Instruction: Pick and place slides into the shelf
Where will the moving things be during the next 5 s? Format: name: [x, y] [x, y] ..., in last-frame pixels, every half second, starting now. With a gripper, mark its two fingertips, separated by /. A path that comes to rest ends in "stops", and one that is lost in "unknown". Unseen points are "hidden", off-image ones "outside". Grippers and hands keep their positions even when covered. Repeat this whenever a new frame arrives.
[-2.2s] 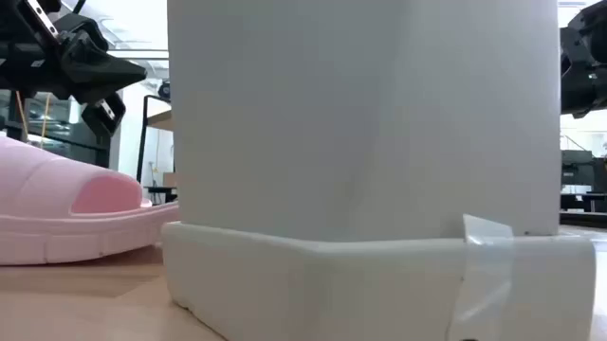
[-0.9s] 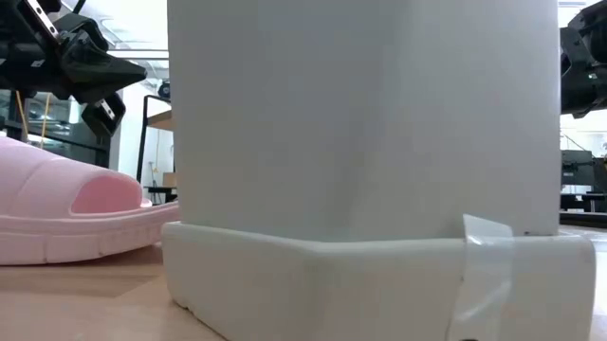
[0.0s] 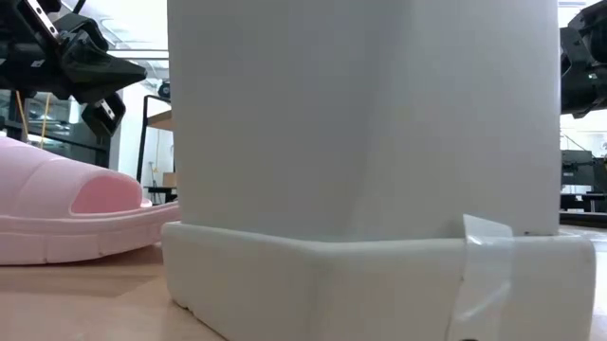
left gripper: [145, 70]/[145, 76] [145, 70]/[145, 76] [145, 69]/[145, 75] [143, 53]/[144, 58] [140, 29]/[141, 33] outside outside outside outside outside outside
right gripper: [488, 80]/[488, 85] [488, 80]/[488, 85] [488, 79]/[488, 84] [487, 78]/[487, 83] outside outside outside outside outside outside [585, 30]/[583, 72]

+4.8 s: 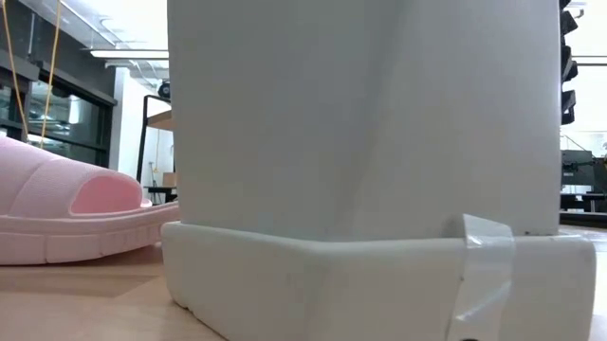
right gripper: [577, 27]/[577, 72] [597, 36]/[593, 72] [605, 62]/[601, 102] outside outside outside outside outside outside [584, 173]/[591, 172] outside

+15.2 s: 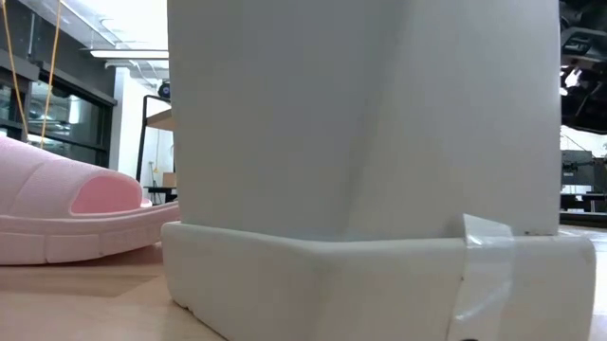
gray slide sandal: hidden [605, 119] [601, 57] [588, 32] [577, 27] hidden hidden hidden hidden hidden hidden

